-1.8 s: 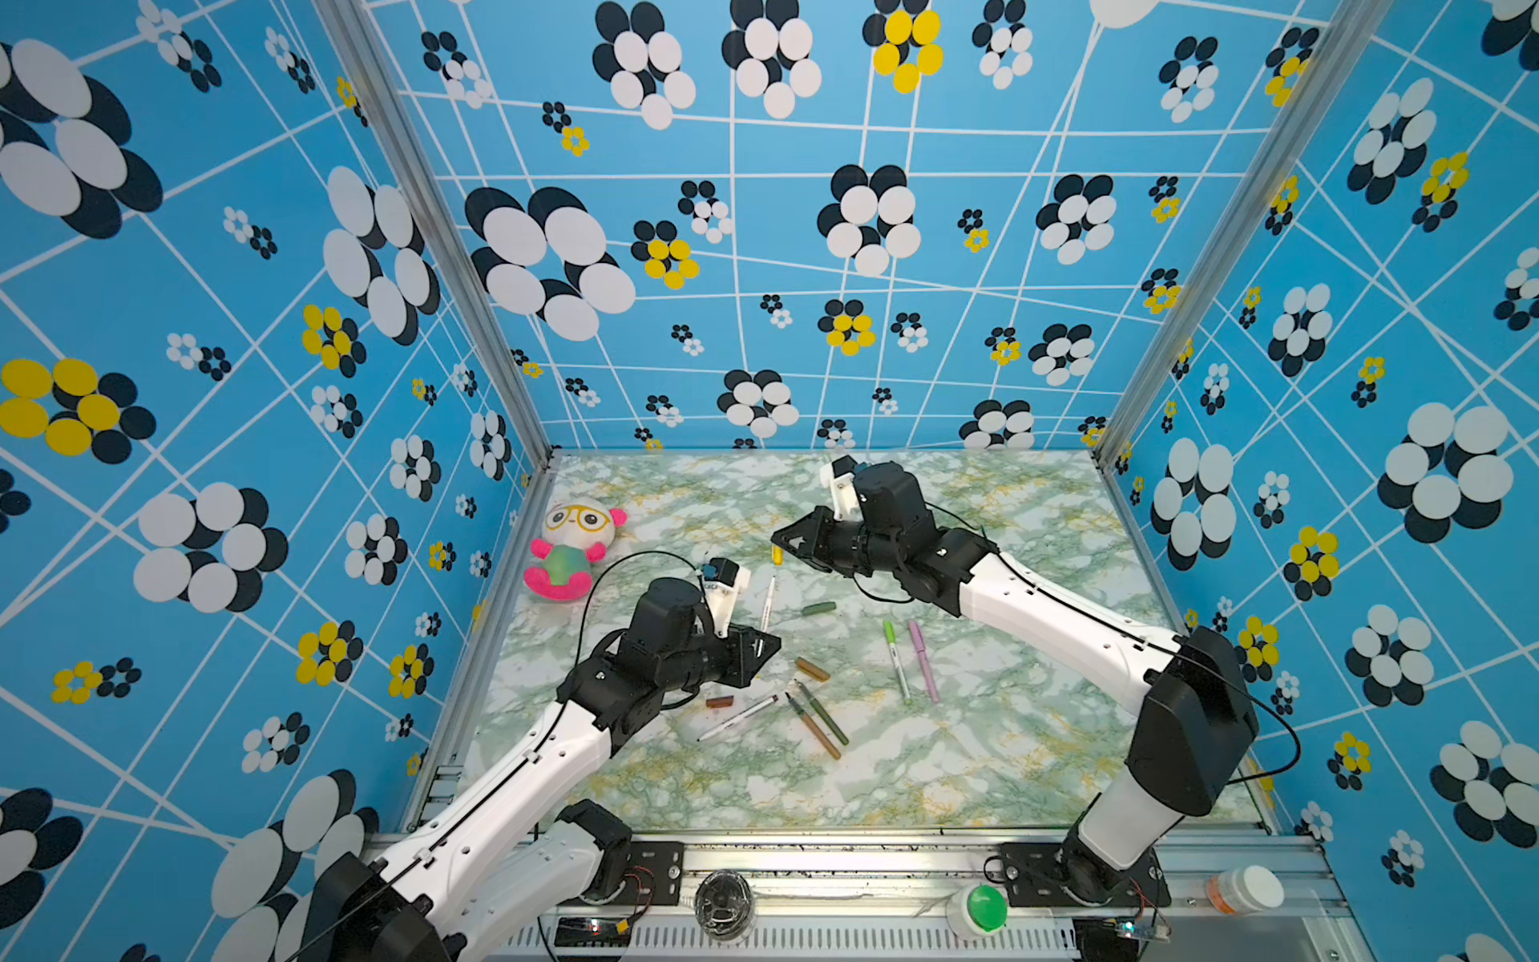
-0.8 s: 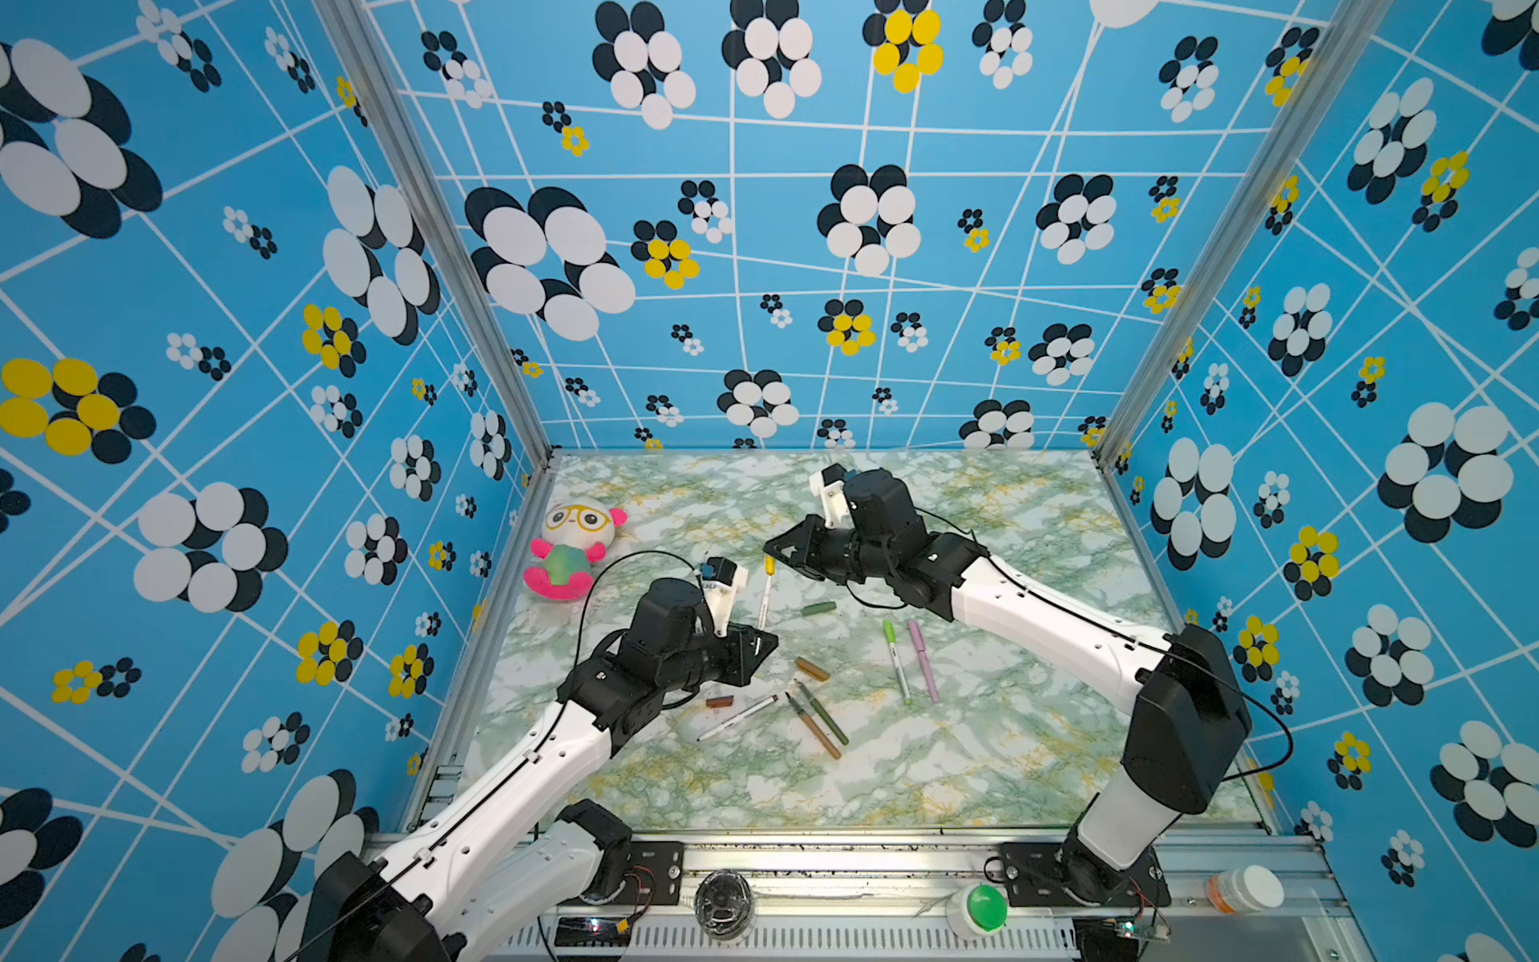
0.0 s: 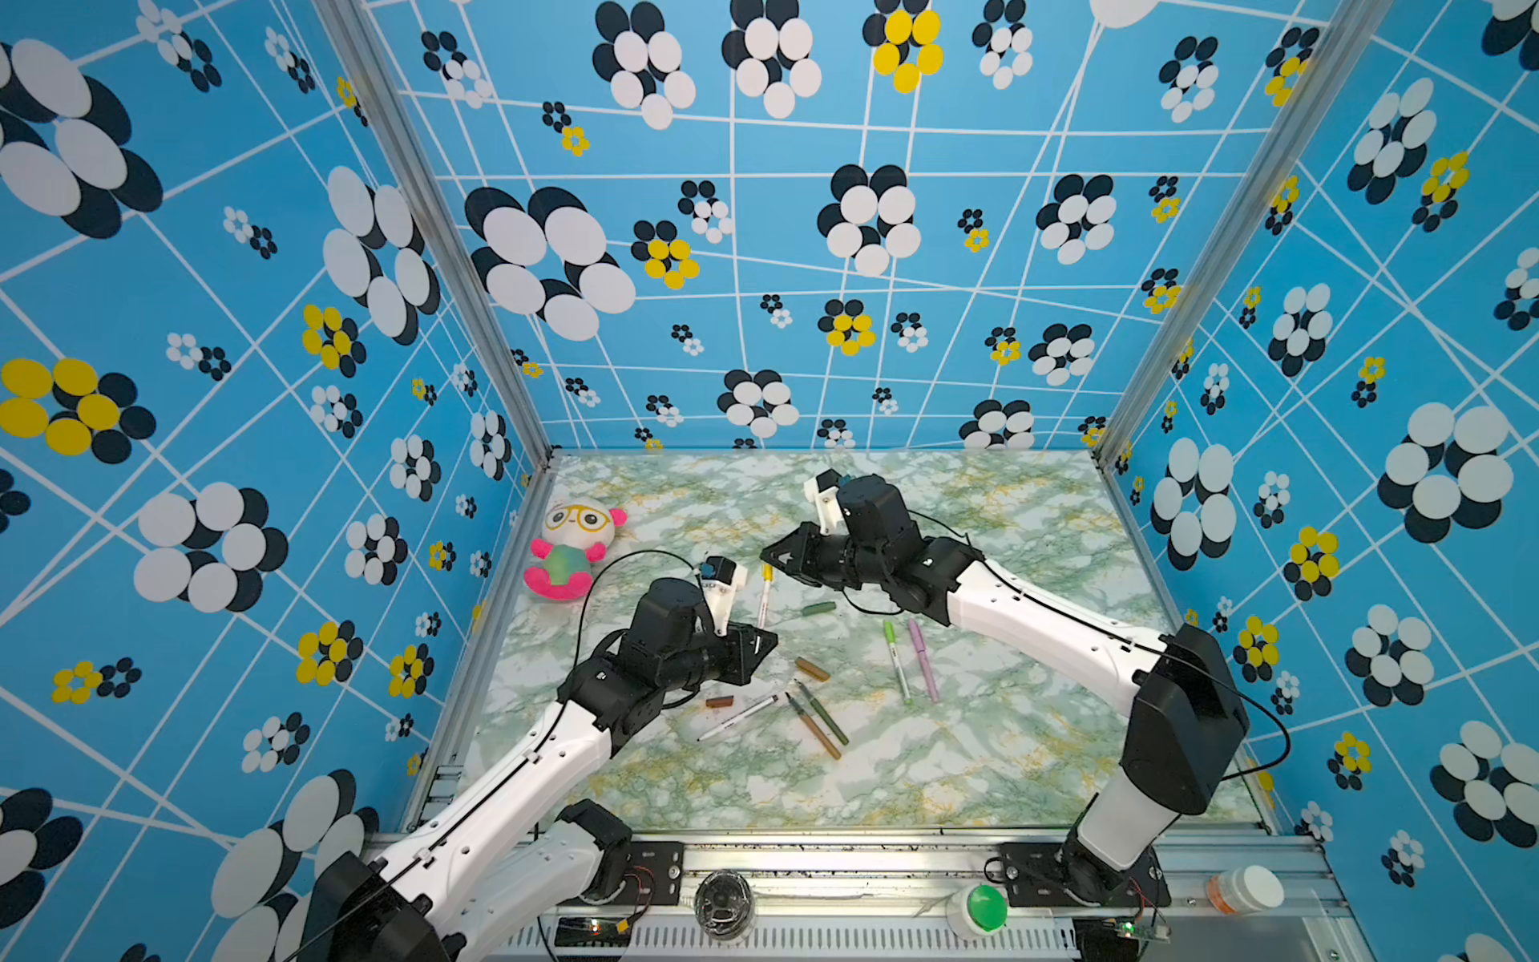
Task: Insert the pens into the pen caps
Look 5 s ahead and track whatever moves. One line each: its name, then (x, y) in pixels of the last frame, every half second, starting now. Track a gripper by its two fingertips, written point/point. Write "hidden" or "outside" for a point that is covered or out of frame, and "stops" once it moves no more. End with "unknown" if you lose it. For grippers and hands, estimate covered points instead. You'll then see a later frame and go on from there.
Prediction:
yellow pen cap: (767, 570) (762, 572) (758, 568) (754, 563) (756, 557) (767, 540) (768, 536) (769, 536) (807, 531) hidden hidden
white pen with yellow tip: (762, 611) (760, 608) (754, 603) (750, 597) (754, 590) (763, 580) (765, 577) (765, 577) (801, 574) (852, 626) (873, 671)
robot's left gripper: (771, 639)/(776, 640) (768, 635)/(774, 635) (766, 627)/(772, 627) (761, 612)/(767, 612) (764, 607)/(770, 607) (781, 604)/(786, 604) (783, 597)/(788, 597) (781, 596)/(787, 596) (768, 599)/(797, 600) (743, 607)/(784, 615) (740, 613)/(783, 619)
robot's right gripper: (763, 554)/(767, 556) (760, 556)/(763, 558) (753, 560)/(756, 561) (749, 551)/(753, 552) (754, 542)/(758, 543) (762, 551)/(777, 555) (760, 559)/(772, 562) (759, 572)/(761, 573) (783, 566)/(787, 567) (848, 599)/(852, 600) (870, 670)/(875, 669)

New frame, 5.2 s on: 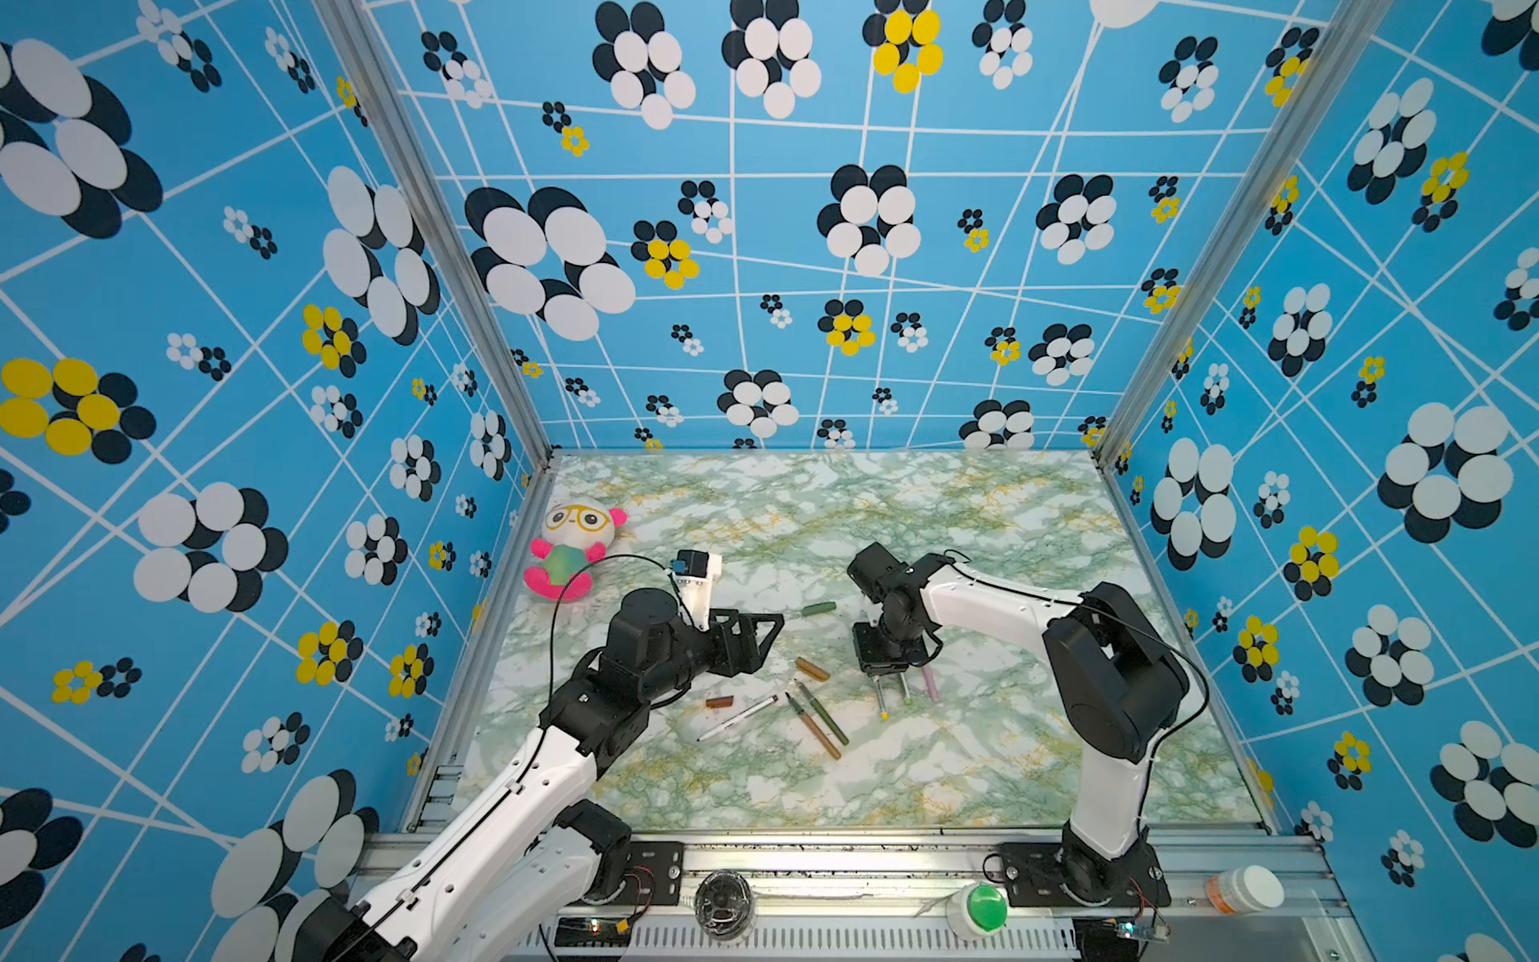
dark green pen: (820, 712) (820, 712) (820, 712) (820, 712) (820, 712) (820, 712) (819, 706) (815, 676) (810, 606) (801, 572) (789, 579)
robot's left gripper: (739, 615)/(782, 620) (739, 617)/(782, 622) (738, 614)/(781, 619) (723, 611)/(774, 614) (676, 615)/(723, 599) (676, 621)/(721, 603) (674, 622)/(719, 603) (677, 621)/(721, 604) (723, 613)/(761, 611) (769, 614)/(797, 616) (783, 596)/(791, 596)
robot's right gripper: (870, 672)/(875, 672) (865, 665)/(869, 665) (865, 661)/(877, 661) (847, 636)/(865, 635) (807, 685)/(825, 676) (812, 712)/(827, 702) (810, 711)/(819, 705) (804, 693)/(809, 690) (822, 558)/(828, 558) (783, 568)/(787, 569) (777, 576)/(781, 577)

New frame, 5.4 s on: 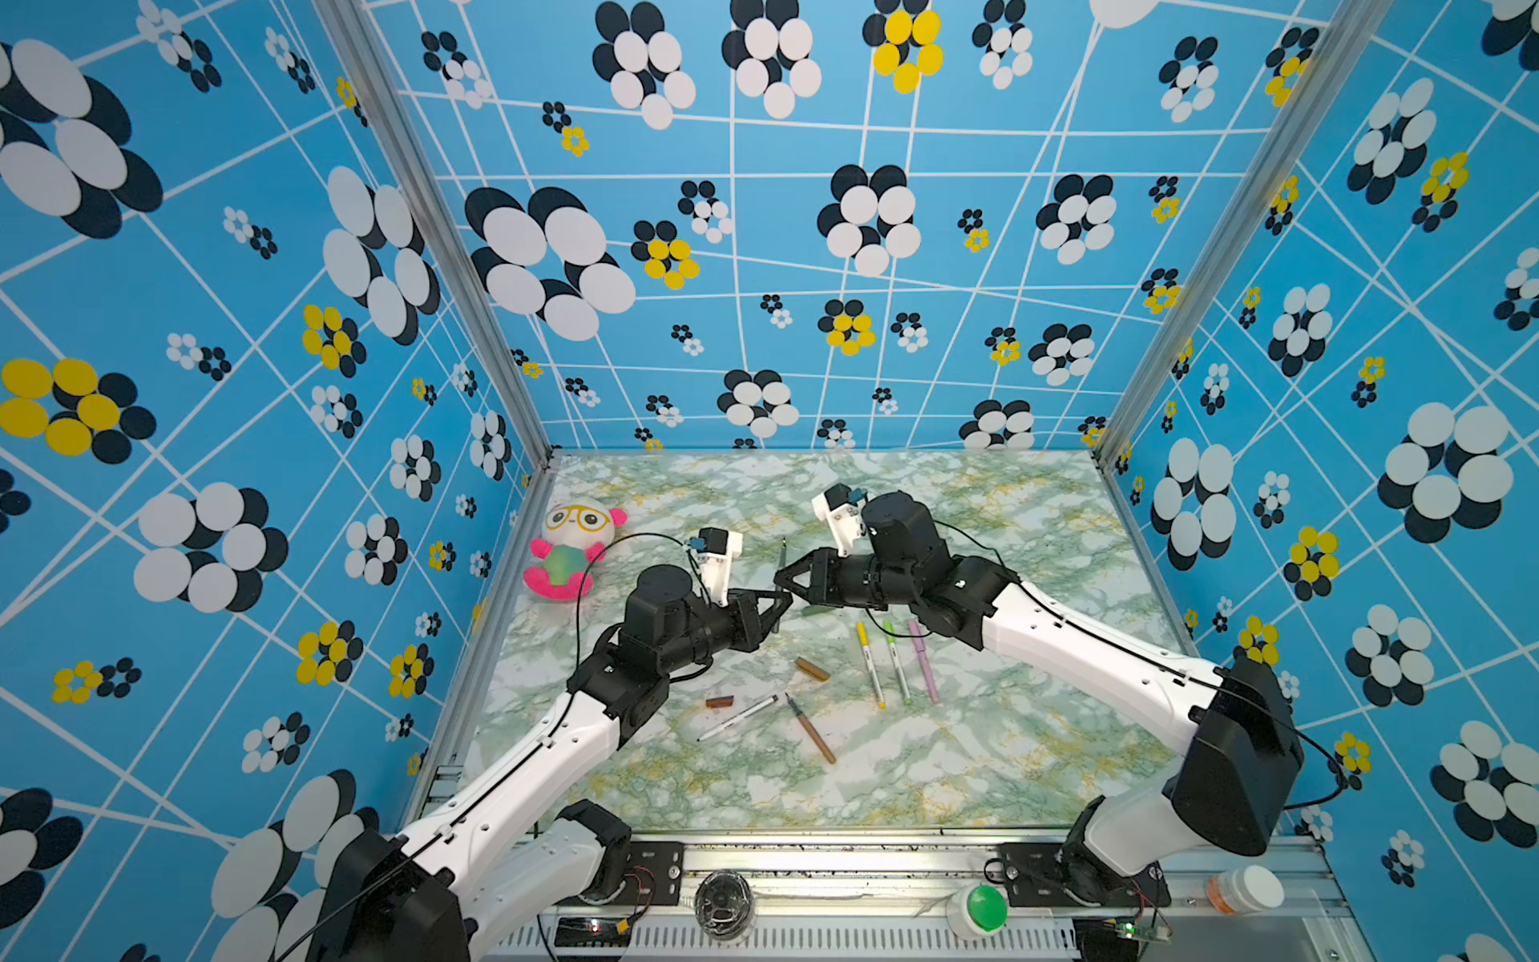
dark green pen: (779, 584) (747, 590) (715, 596) (701, 599) (695, 599) (703, 600) (762, 610) (791, 611) stops
dark green pen cap: (818, 608) hidden hidden hidden hidden (815, 587) (824, 547) (819, 530) (812, 543) (805, 554) (802, 554)
robot's left gripper: (784, 597)/(789, 597) (729, 610)/(735, 608) (713, 617)/(719, 615) (708, 615)/(713, 613) (703, 614)/(709, 612) (703, 619)/(709, 616) (769, 631)/(775, 630) (796, 636)/(801, 636) (797, 628)/(802, 628) stops
robot's right gripper: (777, 578)/(784, 579) (797, 585)/(821, 578) (802, 613)/(823, 594) (807, 620)/(825, 602) (812, 616)/(818, 610) (804, 616)/(810, 613) (823, 526)/(827, 528) (818, 519)/(821, 522) (809, 535)/(812, 538) (801, 543)/(805, 546) (801, 551)/(804, 554)

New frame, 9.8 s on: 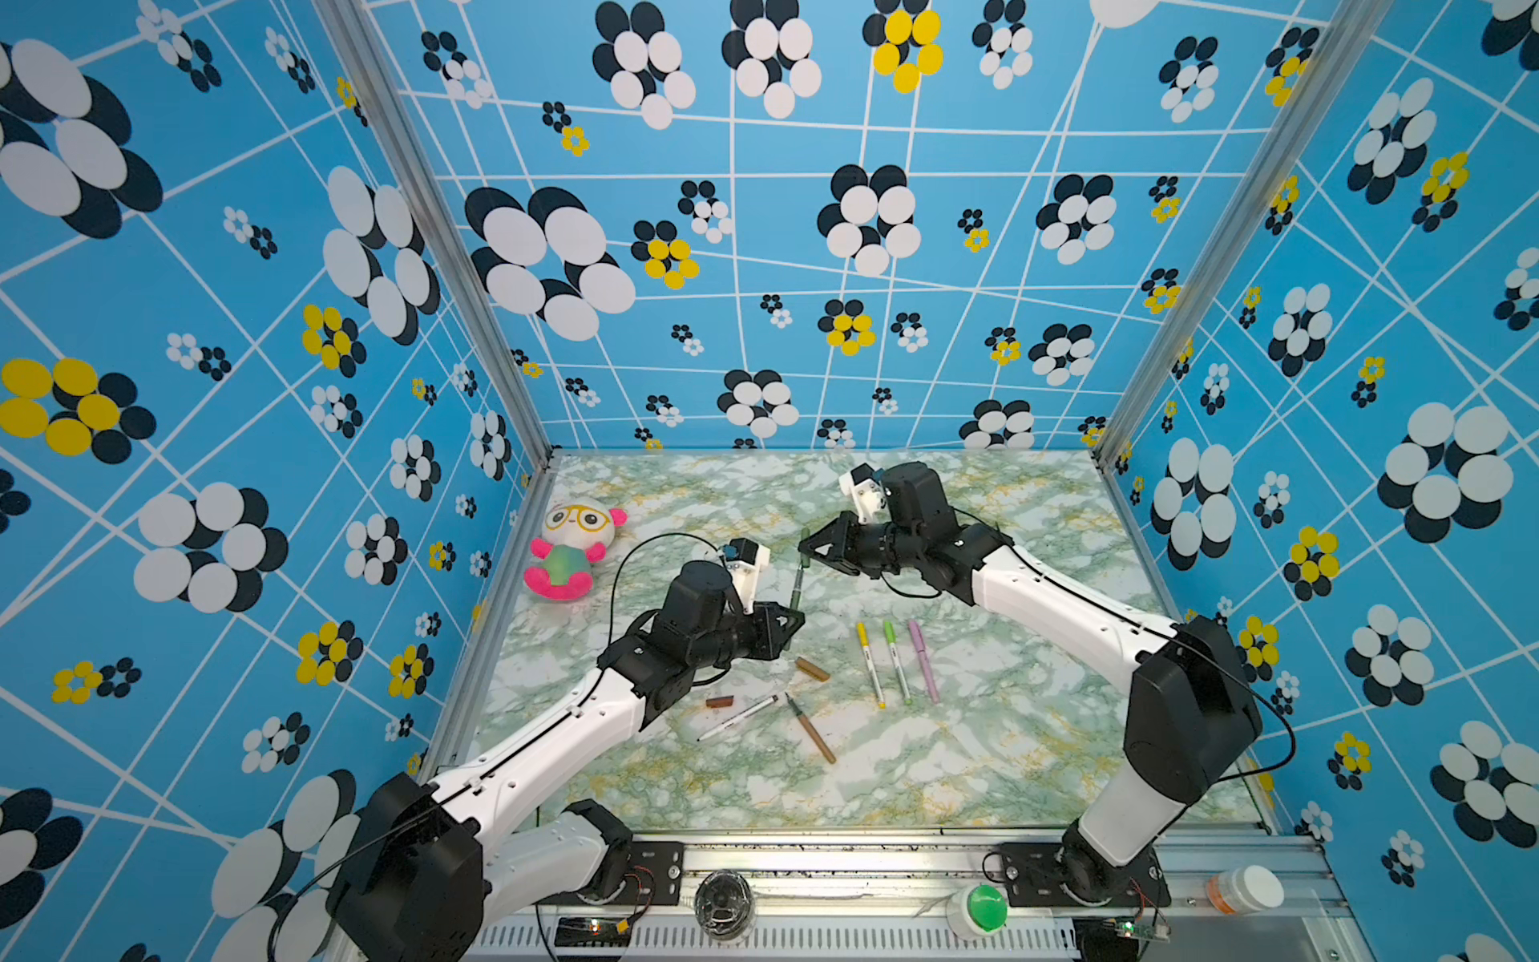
dark green pen: (794, 601) (794, 601) (794, 601) (794, 601) (791, 601) (787, 595) (780, 588) (774, 581) stops
dark green pen cap: (801, 553) (801, 548) (801, 546) (801, 553) (796, 560) (790, 559) (781, 549) (774, 539) (771, 532) stops
robot's left gripper: (798, 619)/(804, 619) (798, 618)/(804, 618) (798, 618)/(804, 618) (798, 618)/(804, 618) (796, 616)/(801, 616) (792, 607)/(798, 606) (781, 595)/(788, 595) (779, 589)/(784, 589) stops
robot's right gripper: (801, 546)/(805, 549) (801, 539)/(805, 541) (800, 536)/(803, 538) (797, 544)/(801, 546) (793, 553)/(798, 555) (785, 560)/(790, 561) (775, 552)/(779, 553) (766, 549)/(770, 550) (768, 542)/(771, 543) (772, 555)/(783, 556) (764, 563)/(776, 563)

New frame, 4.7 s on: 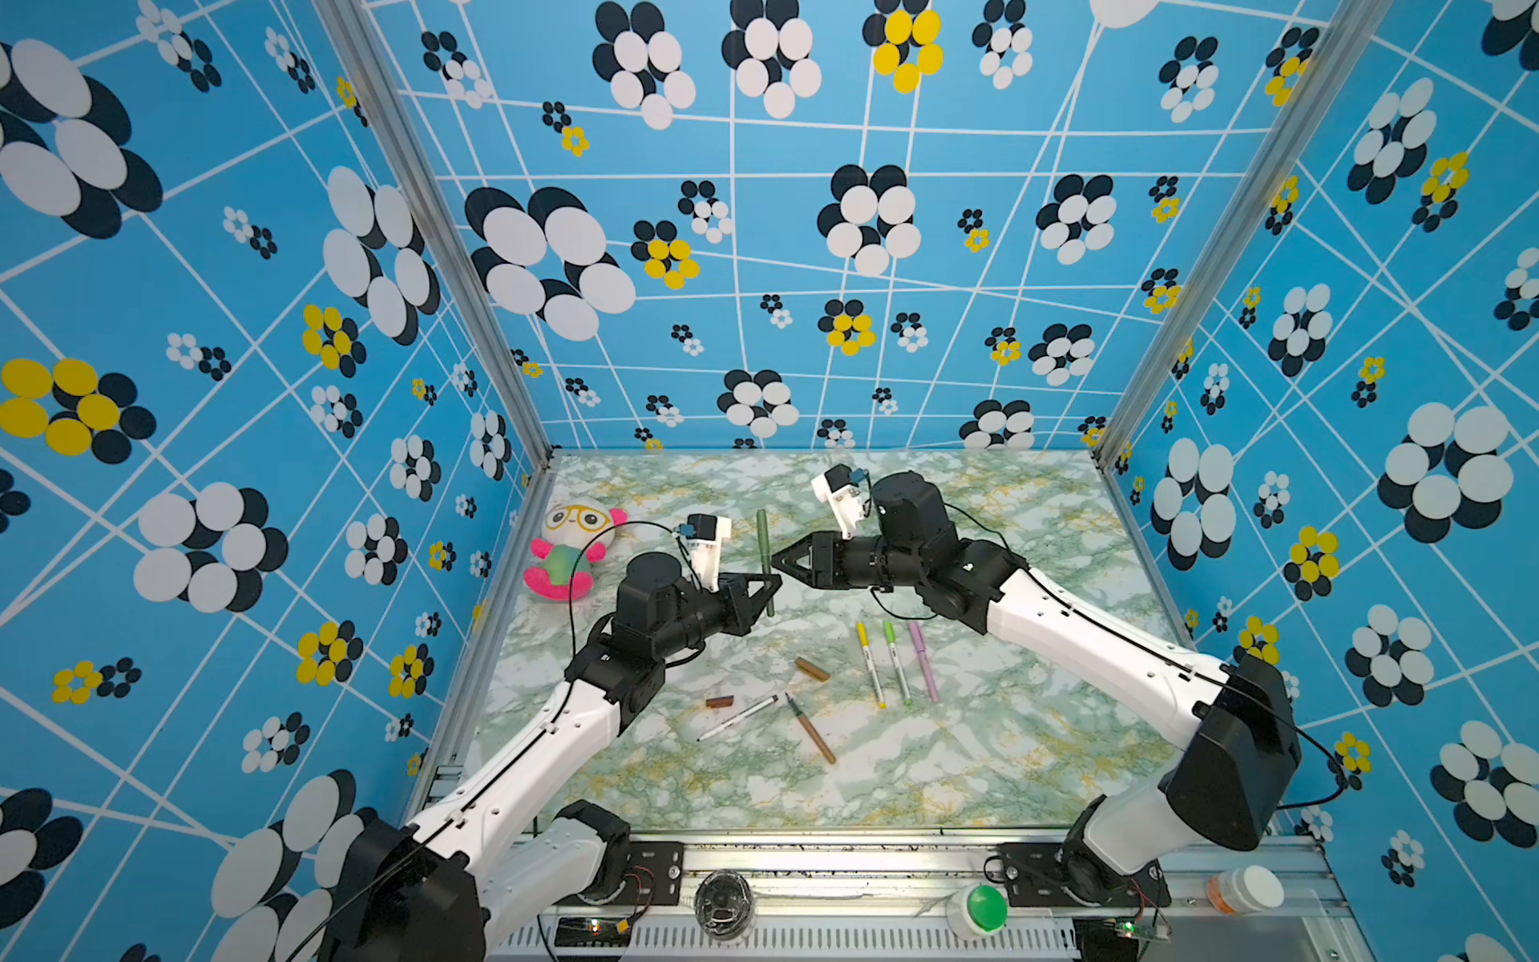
dark green pen: (767, 570) (772, 572) (774, 575) (774, 575) (774, 575) (835, 606) (896, 637) (957, 669) stops
robot's left gripper: (775, 579)/(781, 580) (780, 581)/(786, 582) (783, 583)/(788, 583) (783, 583)/(788, 584) (779, 585)/(788, 586) (758, 594)/(786, 598) (738, 598)/(779, 602) stops
robot's right gripper: (773, 561)/(785, 562) (764, 563)/(777, 563) (765, 566)/(772, 565) (765, 566)/(770, 565) (767, 564)/(773, 563) (801, 556)/(808, 556) (902, 627)/(909, 627) (951, 661)/(958, 659) stops

